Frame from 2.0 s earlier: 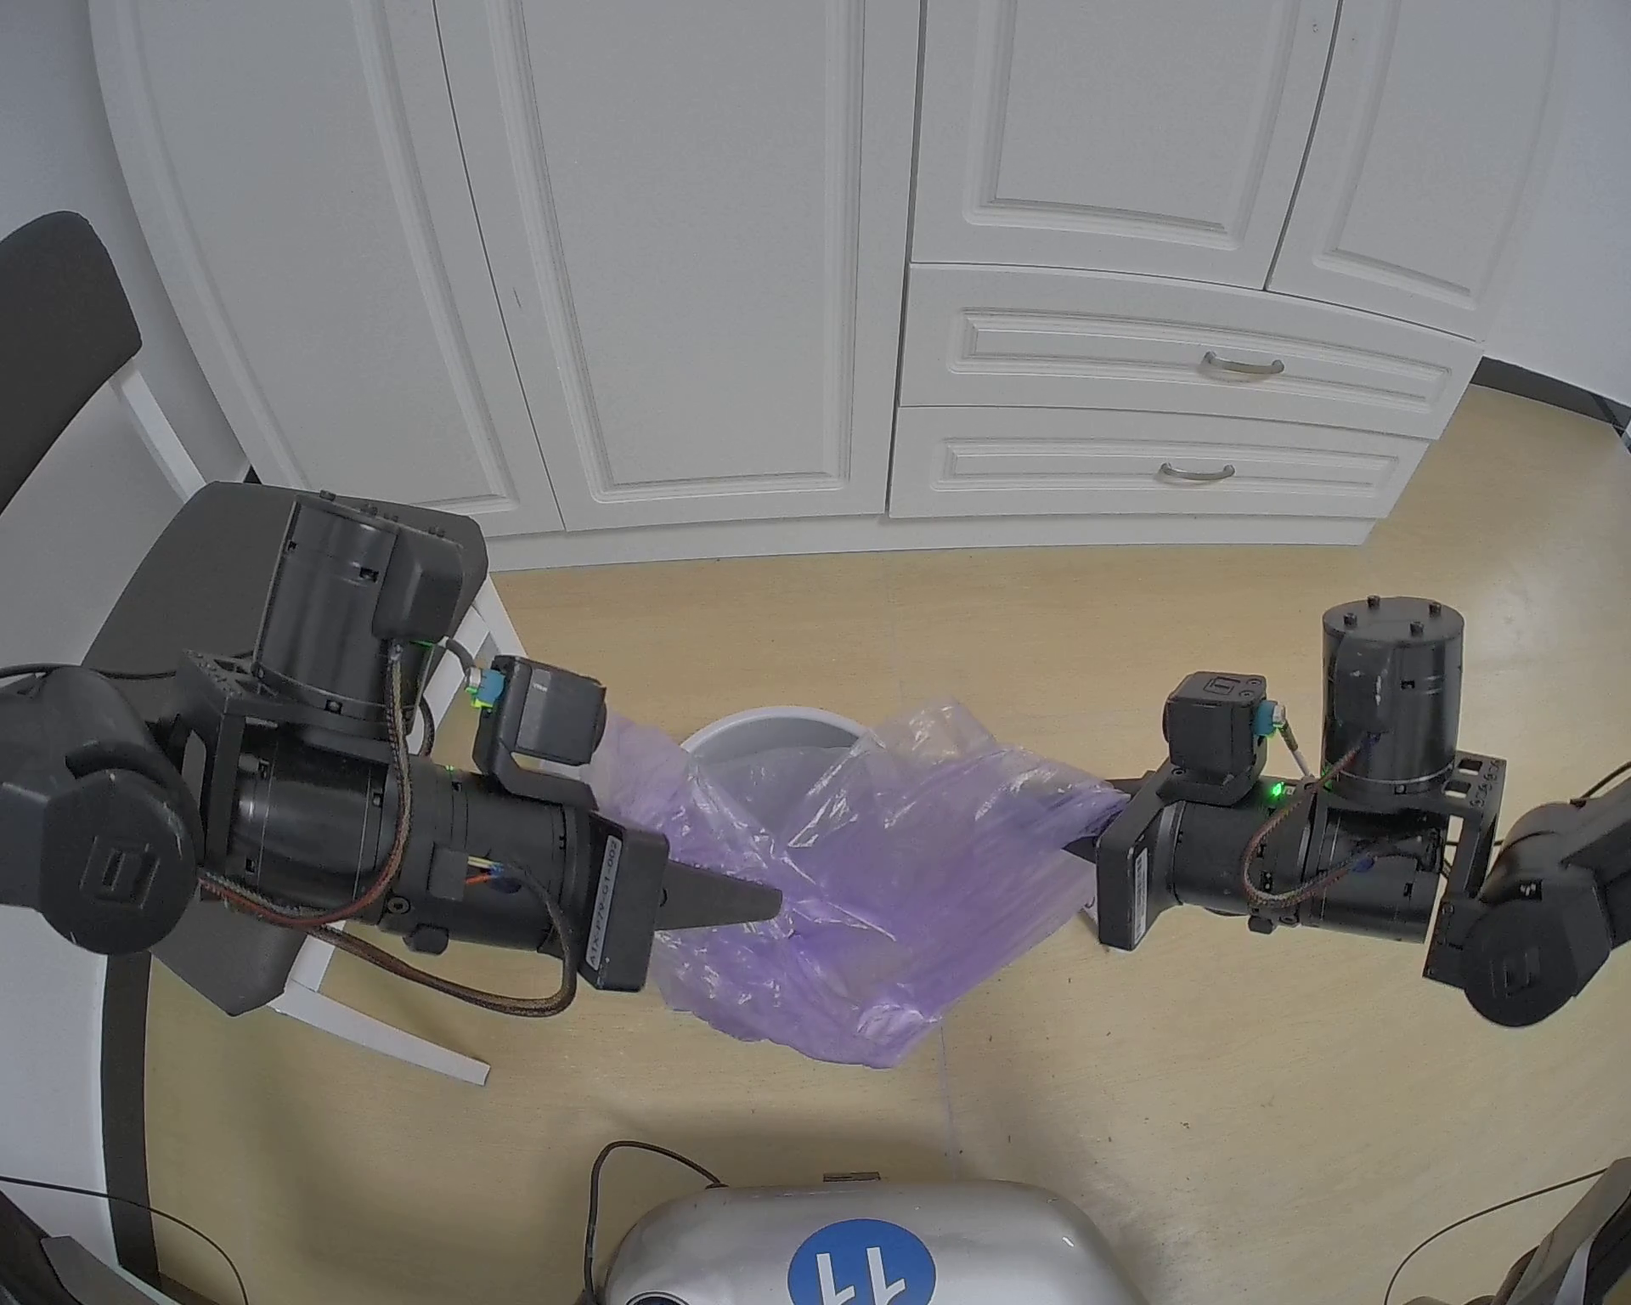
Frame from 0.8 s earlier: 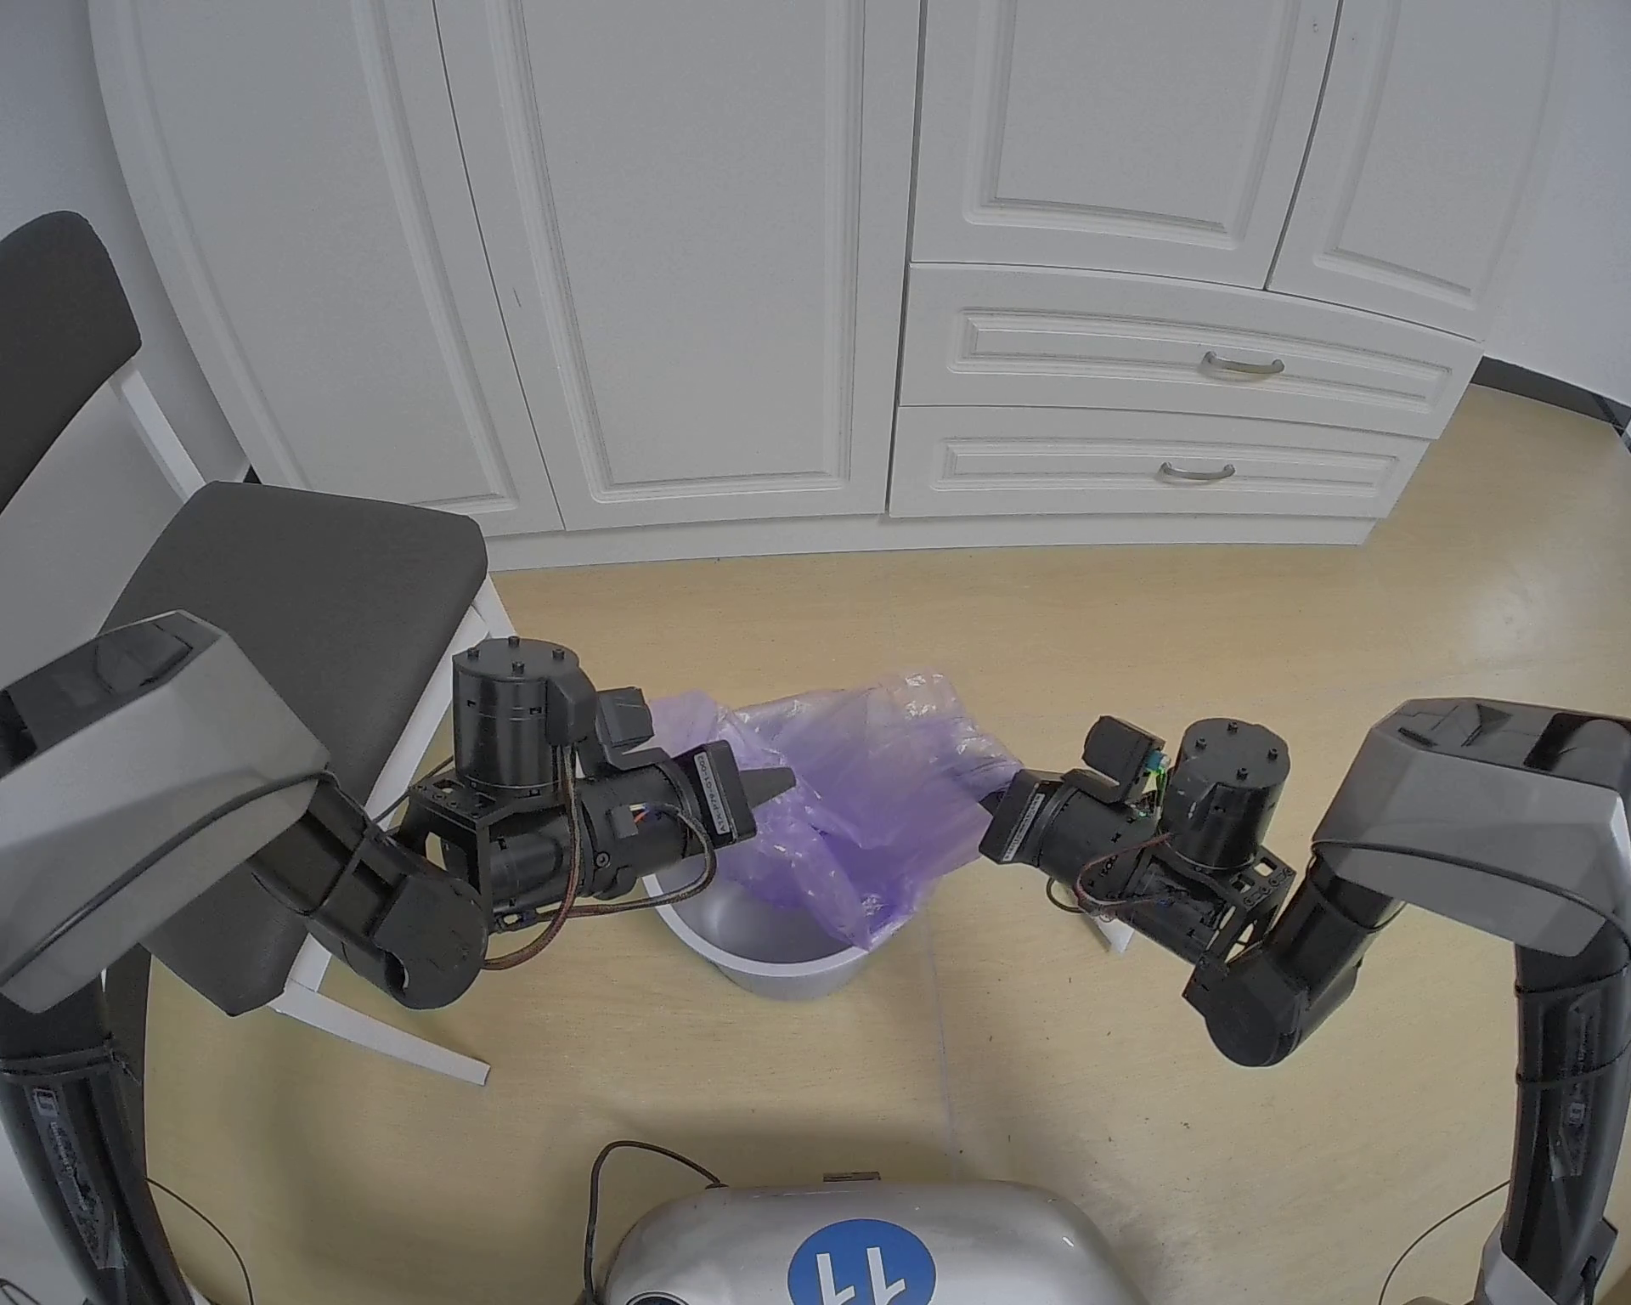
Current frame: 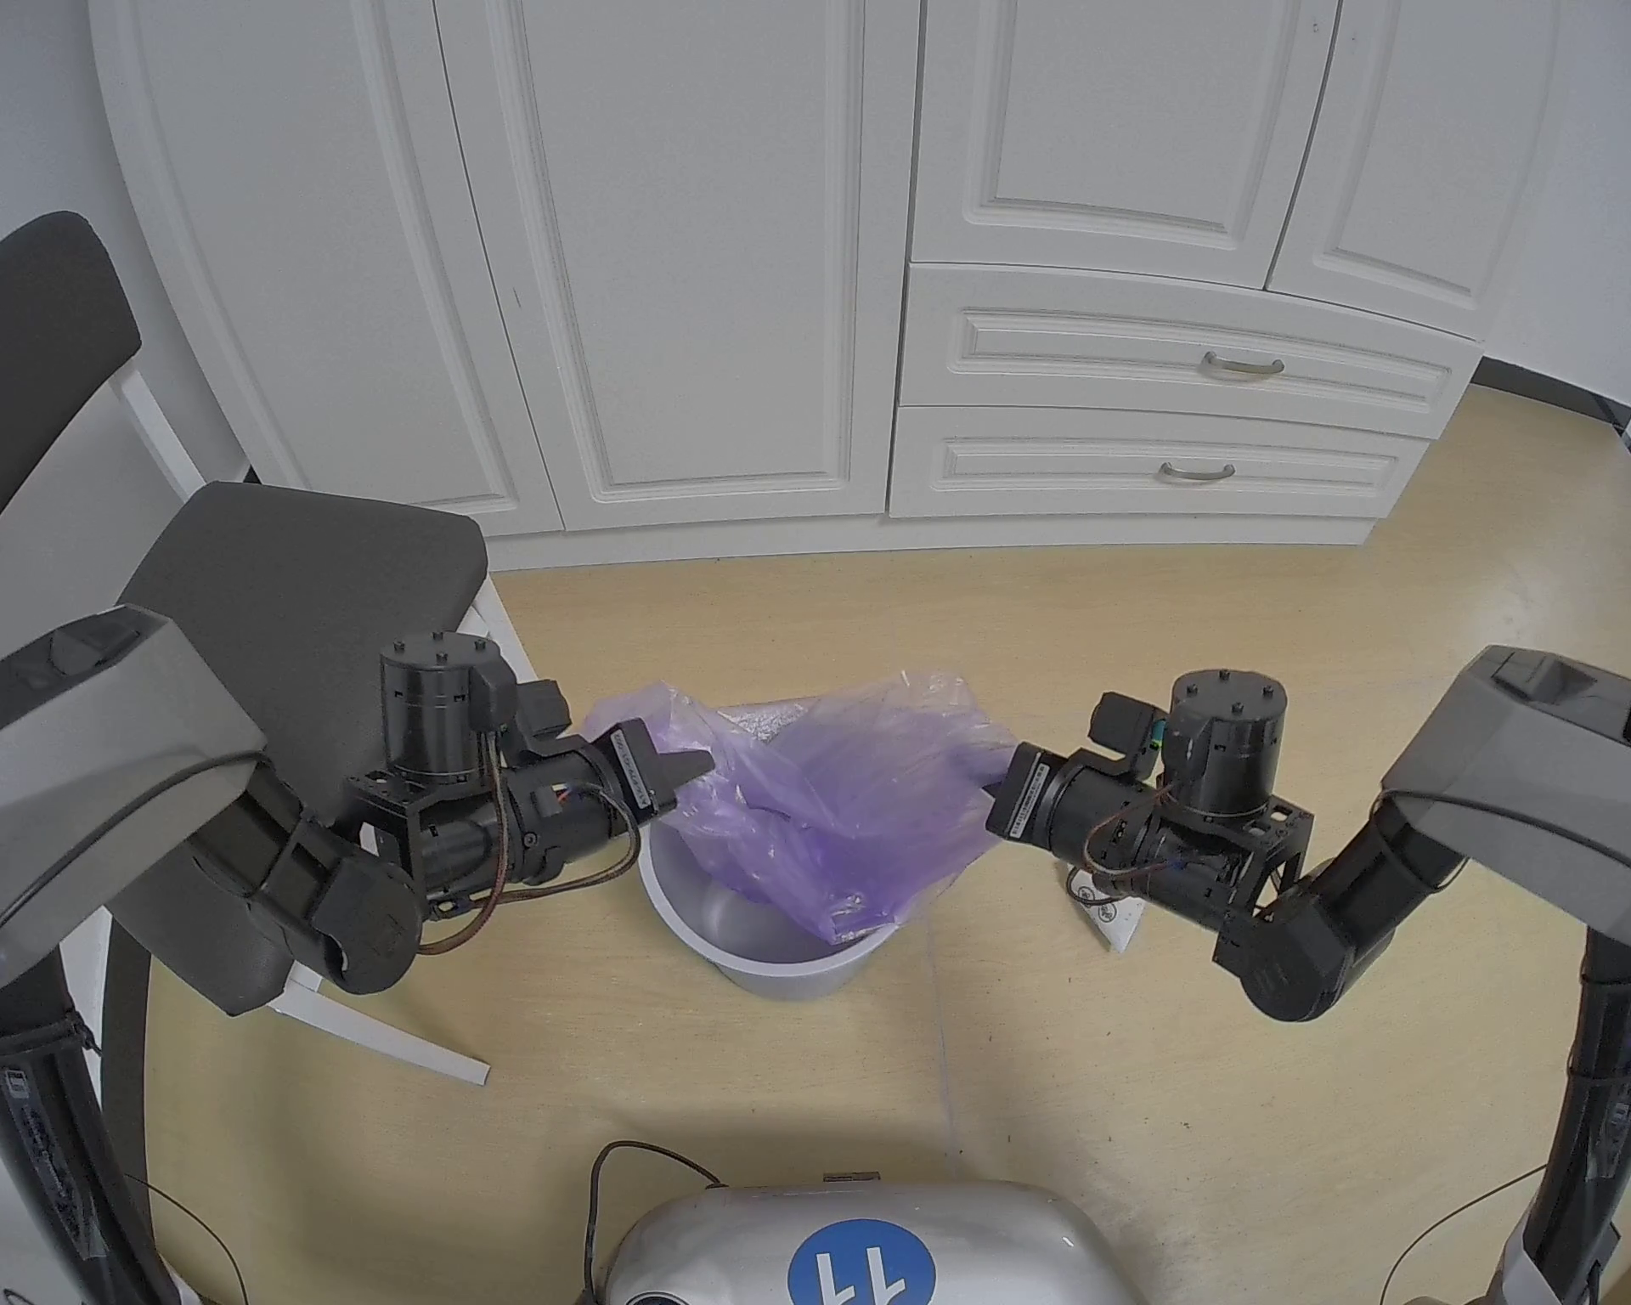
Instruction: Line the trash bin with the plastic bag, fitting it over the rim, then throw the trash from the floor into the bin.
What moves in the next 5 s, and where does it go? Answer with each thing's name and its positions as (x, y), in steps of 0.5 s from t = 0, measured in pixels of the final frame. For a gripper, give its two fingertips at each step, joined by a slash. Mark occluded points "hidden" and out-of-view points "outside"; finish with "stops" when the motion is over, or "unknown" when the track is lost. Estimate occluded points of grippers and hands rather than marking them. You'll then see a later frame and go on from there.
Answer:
purple plastic bag: (815, 800) (815, 818) (790, 837) (790, 842) (795, 844) (804, 860) (808, 874) (812, 881) (813, 900) (815, 910) (795, 915)
robot's left gripper: (702, 771)/(707, 768) (677, 785)/(681, 782) (669, 832)/(674, 829) (652, 840)/(657, 837) (611, 853)/(617, 851) (573, 873)/(578, 873) (557, 887)/(562, 886) (561, 891)/(566, 890) (555, 935)/(560, 935) stops
robot's right gripper: (954, 756)/(958, 757) (982, 743)/(987, 745) (937, 813)/(942, 815) (936, 819)/(940, 822) (1006, 809)/(1011, 811) (1063, 862)/(1068, 861) (1079, 905)/(1084, 904) (1089, 896)/(1094, 895) (1108, 932)/(1113, 930) (1102, 939)/(1107, 936) (1020, 919)/(1025, 918)

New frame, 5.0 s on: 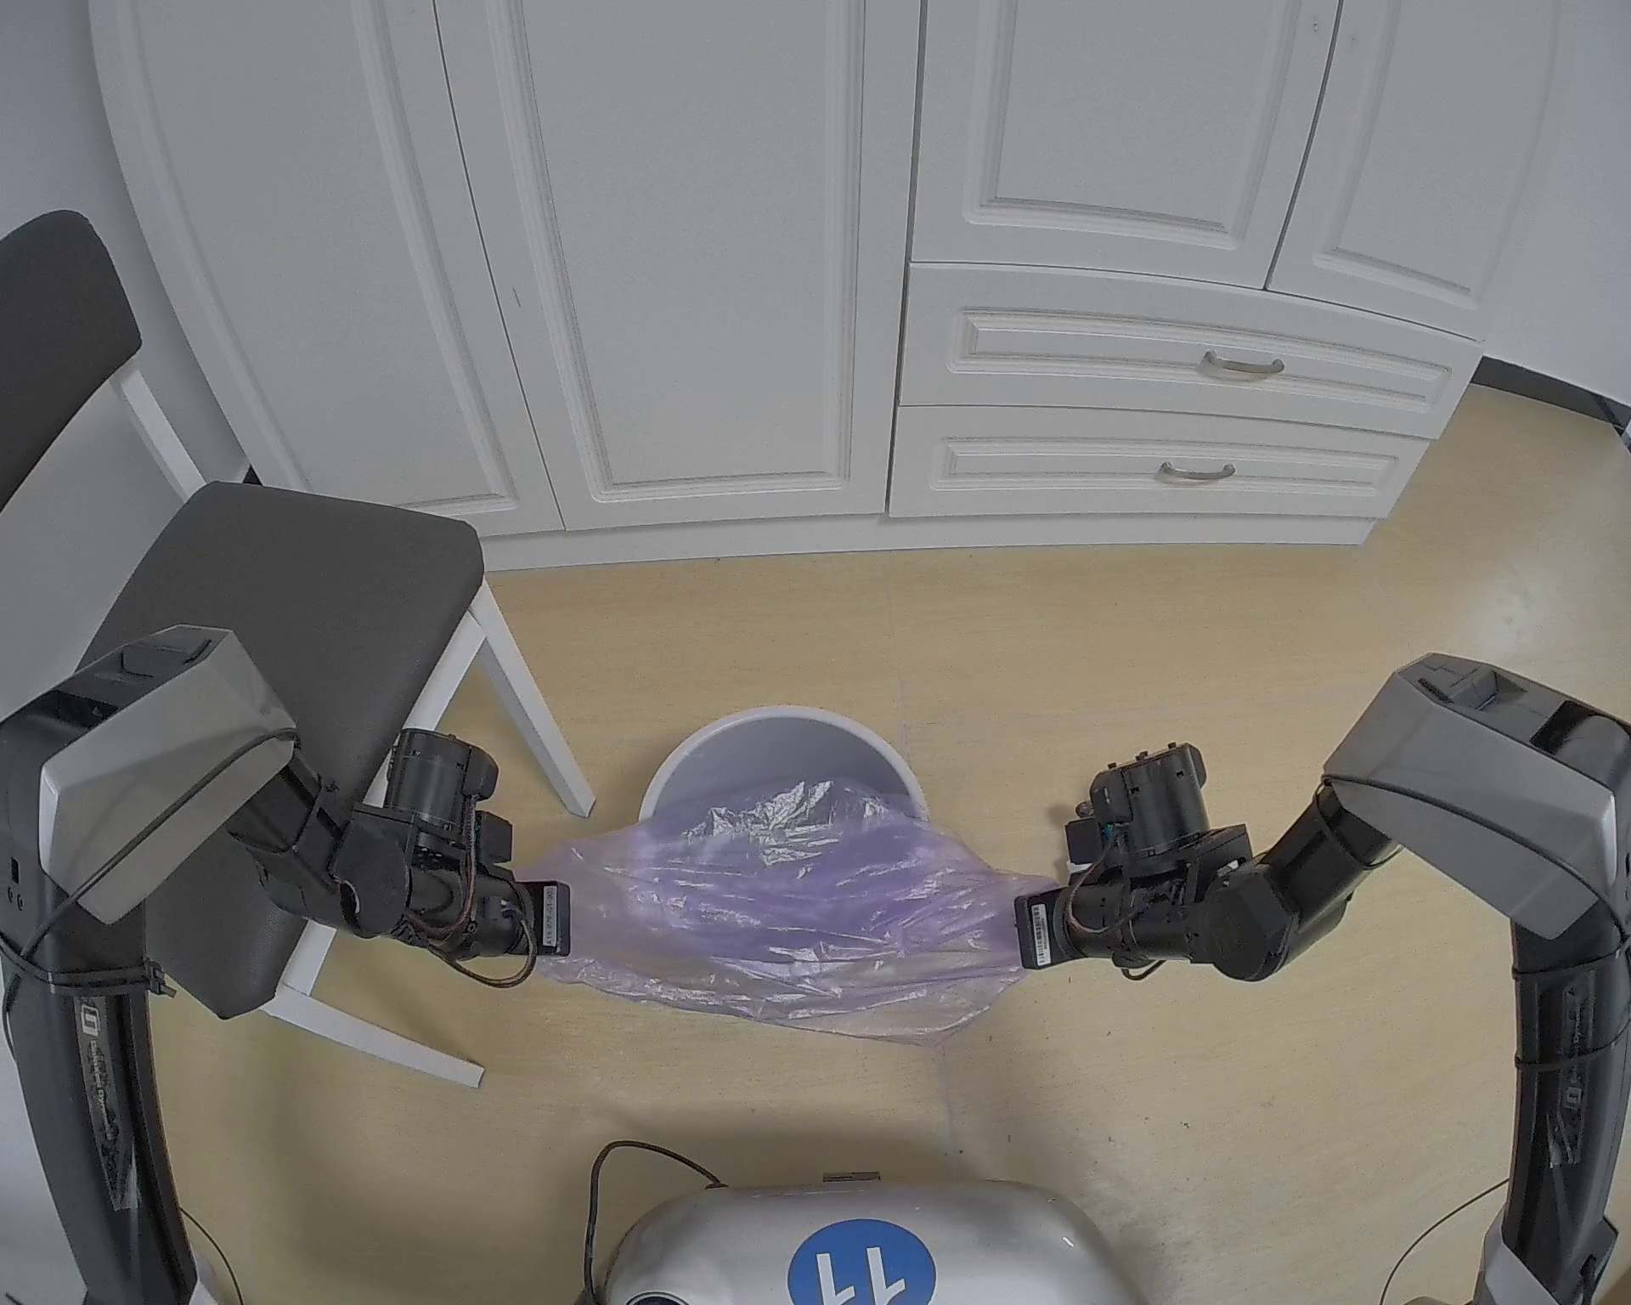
purple plastic bag: (795, 915) (791, 902) (787, 900) (811, 900) (805, 906) (793, 914) (786, 903) (781, 900) (774, 899) stops
robot's left gripper: (560, 940)/(566, 940) (565, 904)/(571, 904) (579, 906)/(585, 905) (573, 898)/(579, 898) (551, 895)/(557, 896) (536, 892)/(542, 892) (538, 872)/(545, 872) (545, 849)/(551, 849) (509, 833)/(564, 832) (463, 870)/(579, 899) (455, 874)/(585, 918)
robot's right gripper: (1020, 919)/(1025, 918) (1018, 902)/(1023, 901) (987, 909)/(1070, 898) (1021, 918)/(1097, 886) (1065, 946)/(1086, 885) (1077, 958)/(1098, 917) (920, 912)/(992, 857) (822, 815)/(933, 739) (740, 939)/(854, 823) (750, 1030)/(845, 907) (770, 1000)/(857, 892)

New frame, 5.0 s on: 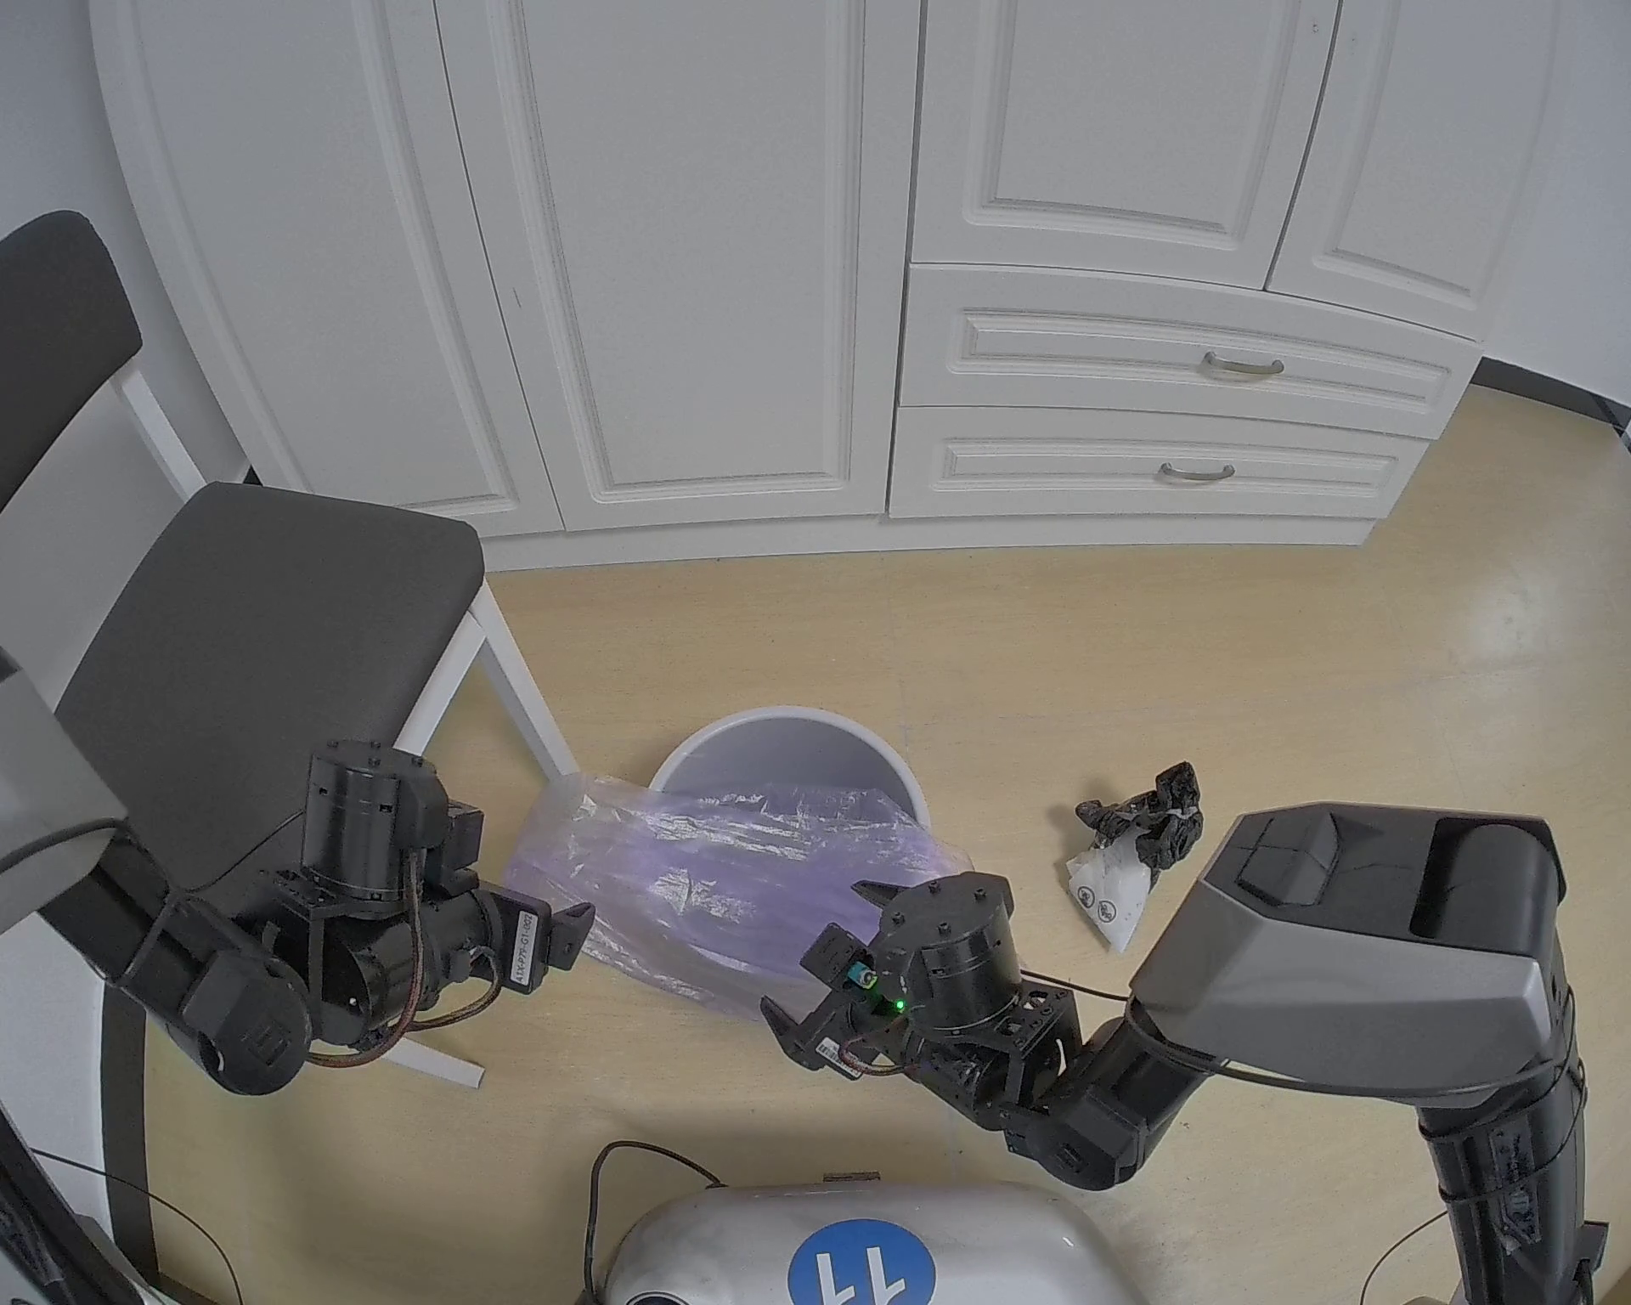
purple plastic bag: (765, 897) (762, 897) (766, 887) (802, 827) (815, 810) stops
robot's left gripper: (455, 874)/(585, 918) (430, 847)/(567, 892) (386, 860)/(526, 900) (355, 899)/(494, 932) (368, 922)/(512, 959) (388, 941)/(537, 976) (404, 951)/(556, 988) (429, 955)/(589, 984) (469, 910)/(637, 953) (631, 769)/(782, 809) (649, 767)/(783, 784)
robot's right gripper: (770, 1000)/(857, 892) (811, 927)/(816, 922) (839, 811)/(845, 807) (886, 615)/(892, 613) (899, 617)/(904, 617) (790, 609)/(846, 605) (765, 615)/(881, 605) (831, 716)/(949, 693) (990, 764)/(1112, 757) (1008, 747)/(1125, 755) (935, 672)/(1021, 722)

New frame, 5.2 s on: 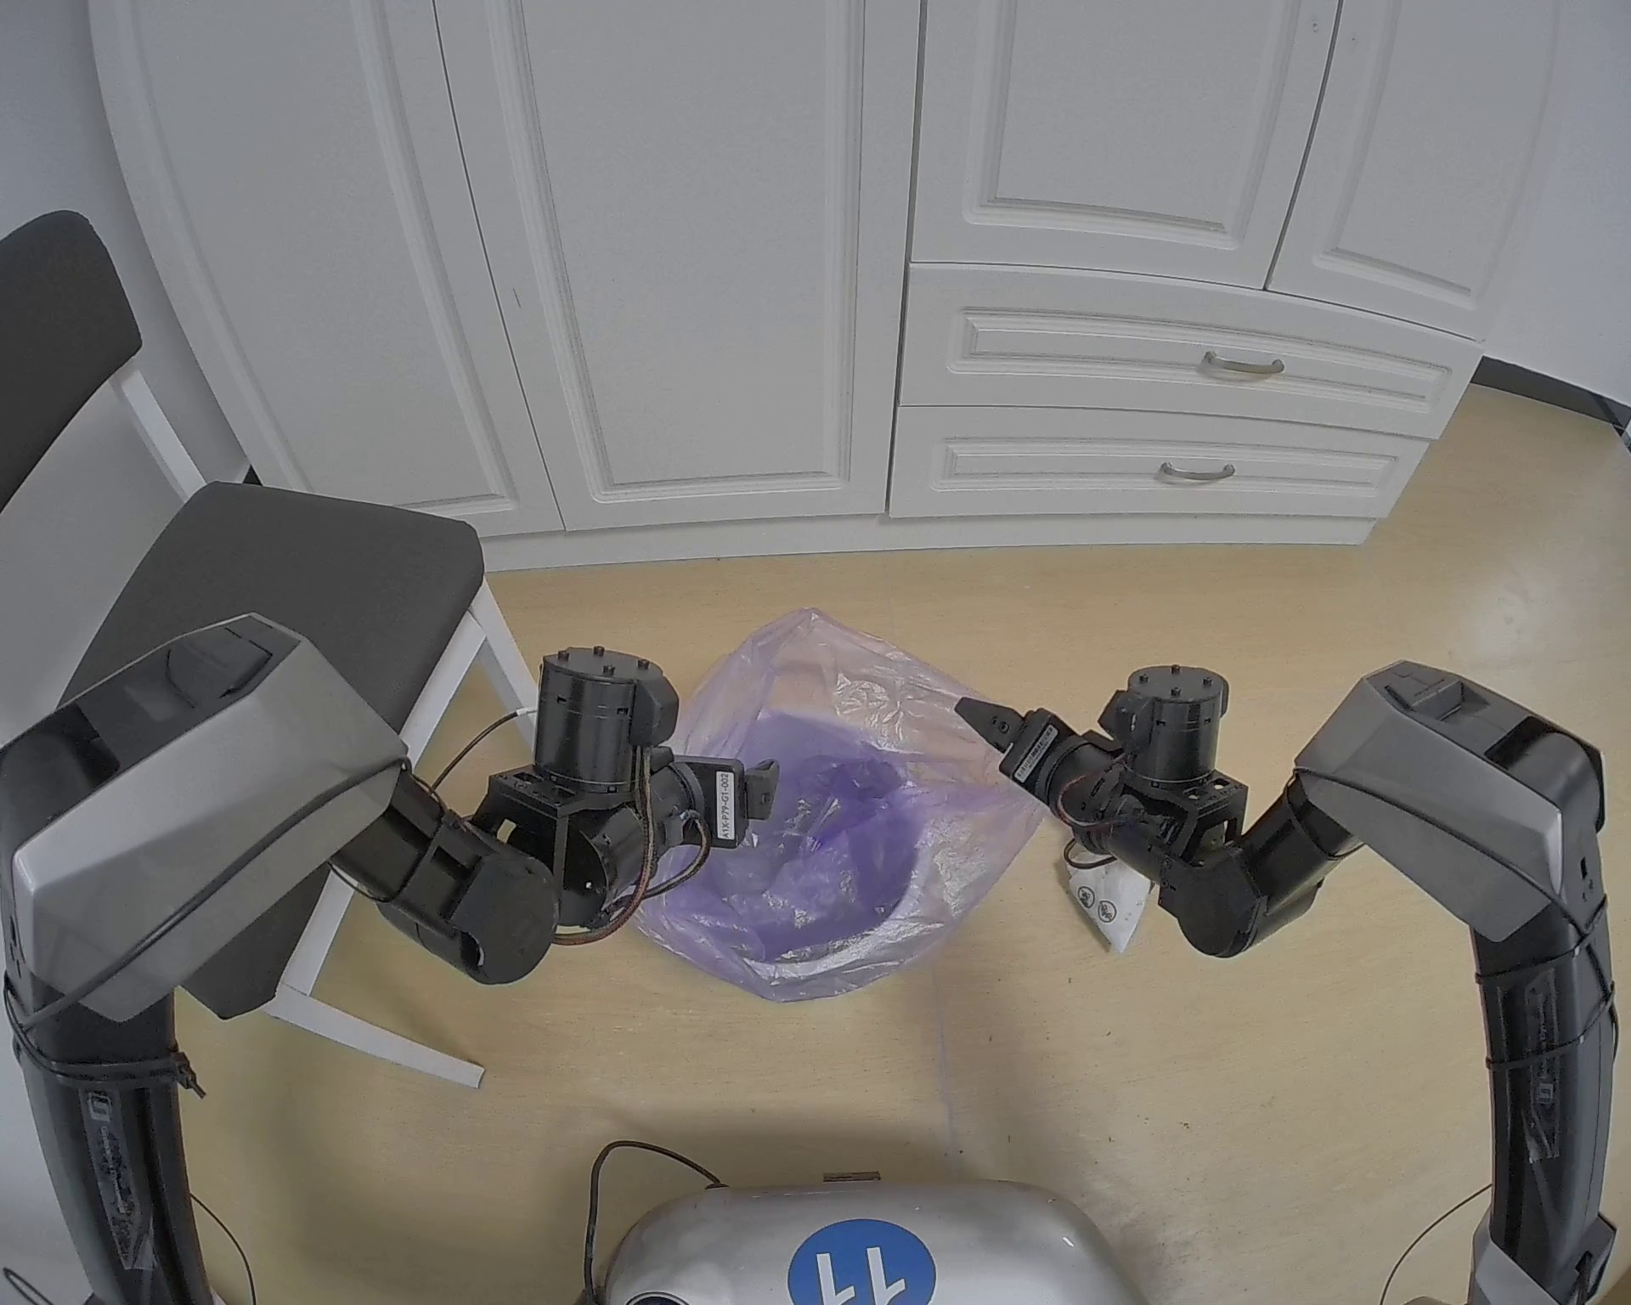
purple plastic bag: (815, 811) (818, 813) (810, 817) (804, 831) (800, 843) (810, 841) (852, 838) (852, 838) (833, 849) (813, 860) (808, 864)
white round trash bin: (787, 854) (787, 854) (785, 852) (785, 851) (785, 851) (794, 851) (832, 849) (837, 850) (829, 853) stops
robot's left gripper: (639, 765)/(767, 775) (596, 756)/(717, 758) (531, 731)/(644, 725) (503, 748)/(610, 744) (494, 805)/(597, 807) (511, 839)/(615, 842) (567, 856)/(674, 858) (565, 873)/(672, 876) (516, 866)/(626, 885) (509, 783)/(625, 796) (563, 817)/(681, 839)
robot's right gripper: (962, 708)/(1034, 763) (977, 746)/(1041, 804) (964, 725)/(1024, 785) (957, 770)/(1019, 818) (957, 788)/(1019, 834) (957, 790)/(1019, 836) (959, 783)/(1020, 830) (978, 758)/(1037, 806) (965, 801)/(1039, 846) (952, 823)/(1033, 862) (959, 852)/(1043, 889)

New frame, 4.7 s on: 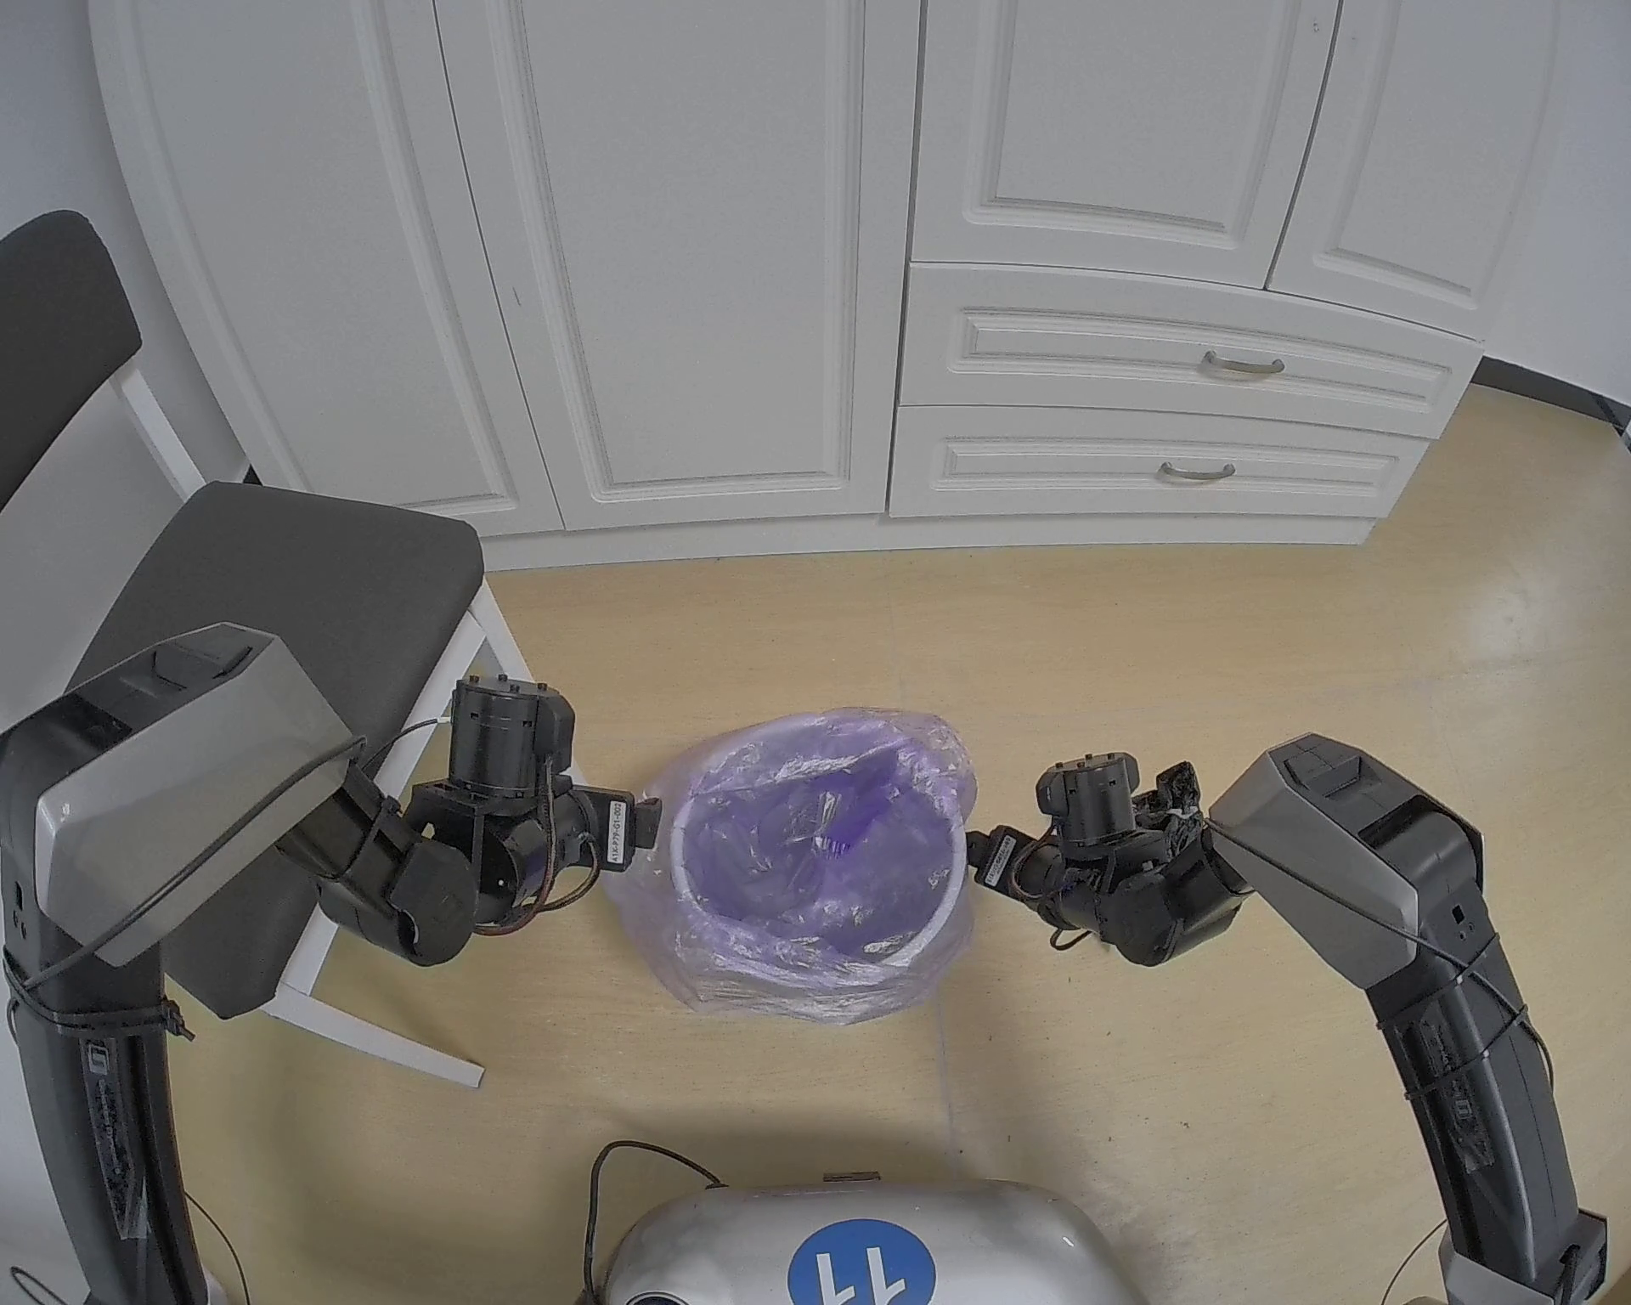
robot's left gripper: (535, 796)/(651, 812) (580, 828)/(700, 853) (587, 841)/(707, 875) (584, 845)/(706, 882) (590, 847)/(709, 900) (646, 790)/(746, 874) (691, 760)/(783, 834) (659, 685)/(769, 738) (688, 760)/(796, 820) (706, 746)/(810, 801) (671, 681)/(780, 725)

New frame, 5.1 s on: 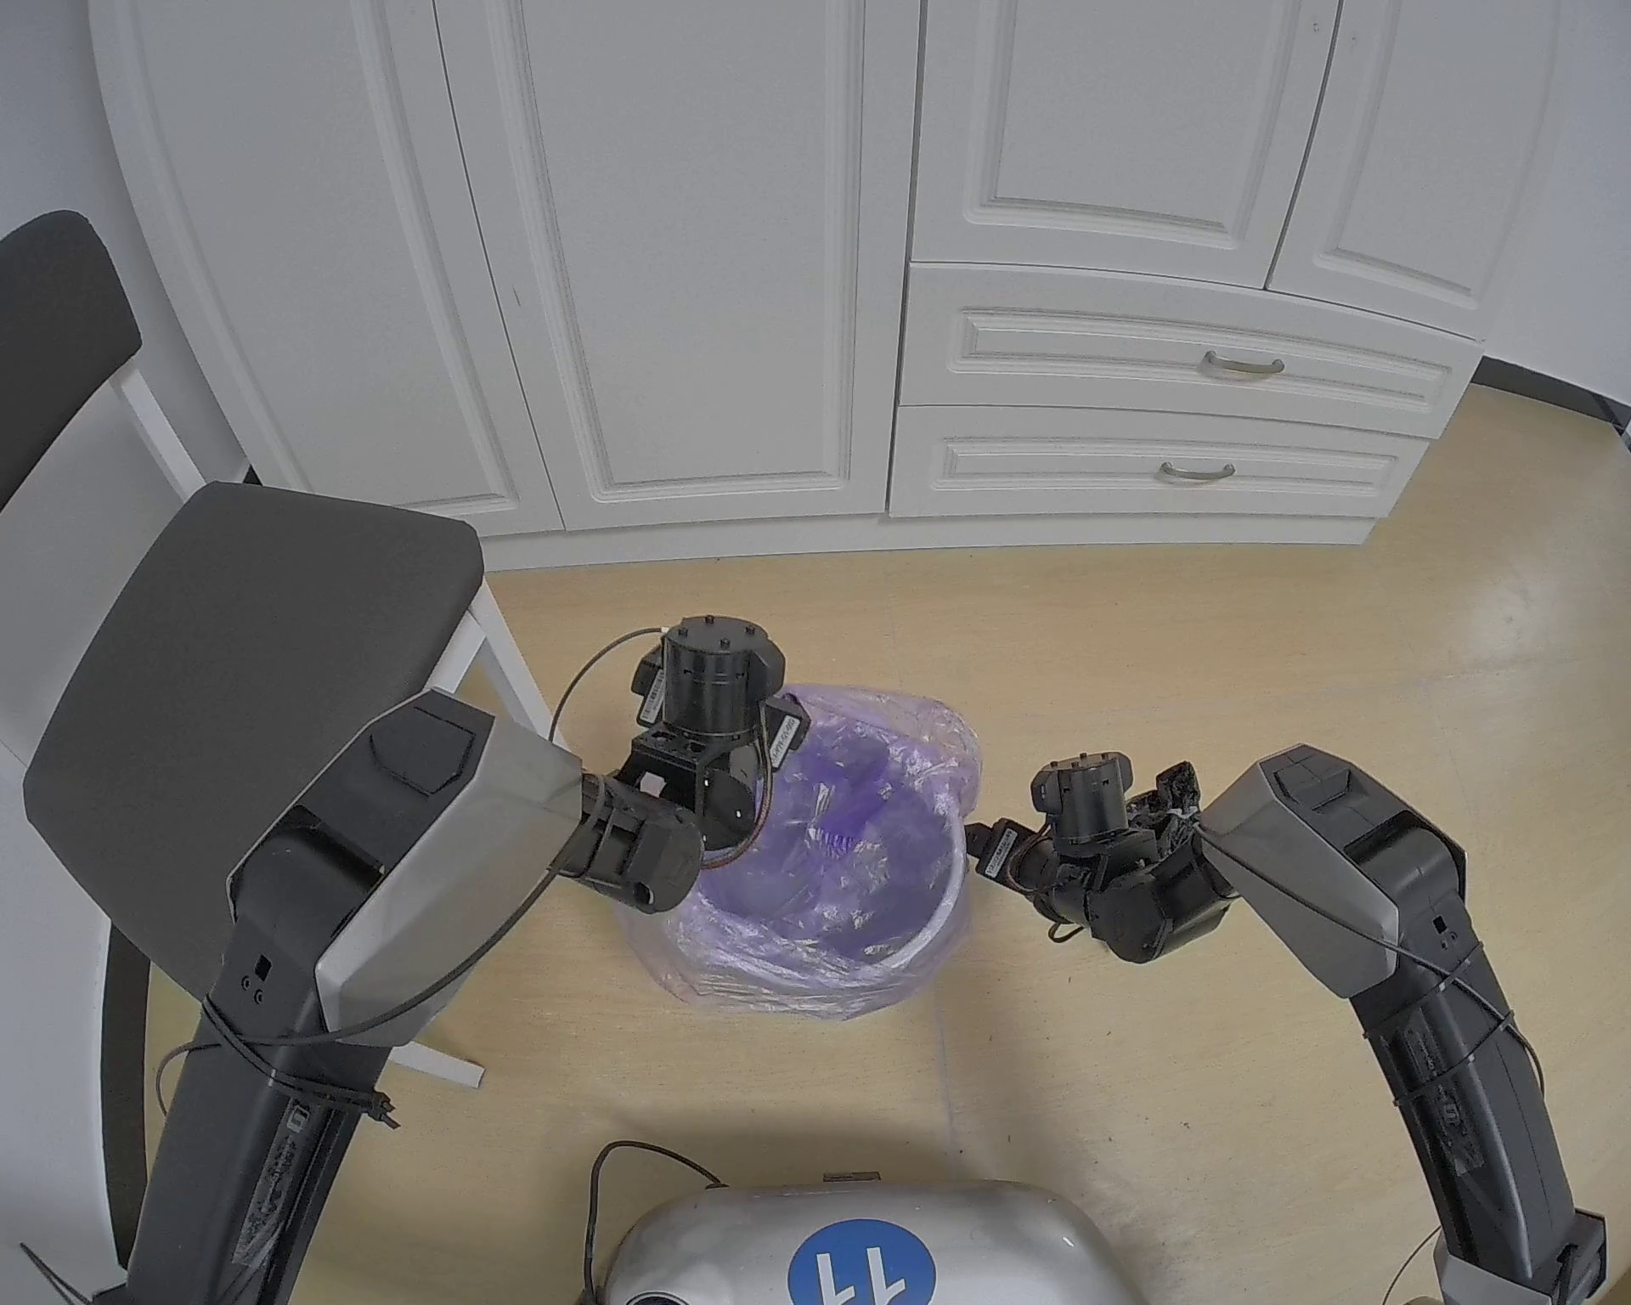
purple plastic bag: (805, 851) (795, 831) (798, 836) (801, 851) (805, 866) (805, 869) (805, 869) (815, 881) (836, 907) stops
robot's left gripper: (668, 657)/(778, 698) (653, 643)/(759, 676) (608, 689)/(712, 710) (588, 724)/(691, 742) (551, 737)/(661, 748) (539, 792)/(664, 797) (584, 830)/(716, 830) (599, 846)/(735, 850) (619, 869)/(754, 876) (627, 910)/(760, 927) (600, 896)/(732, 912)
robot's right gripper: (962, 836)/(1043, 875) (961, 828)/(1041, 867) (960, 828)/(1040, 867) (960, 824)/(1039, 863) (996, 756)/(1069, 804) (970, 813)/(1049, 866) (900, 889)/(991, 935) (899, 961)/(997, 991) (916, 1088)/(1016, 1070) (973, 1075)/(1081, 1032) (991, 1060)/(1096, 1024)

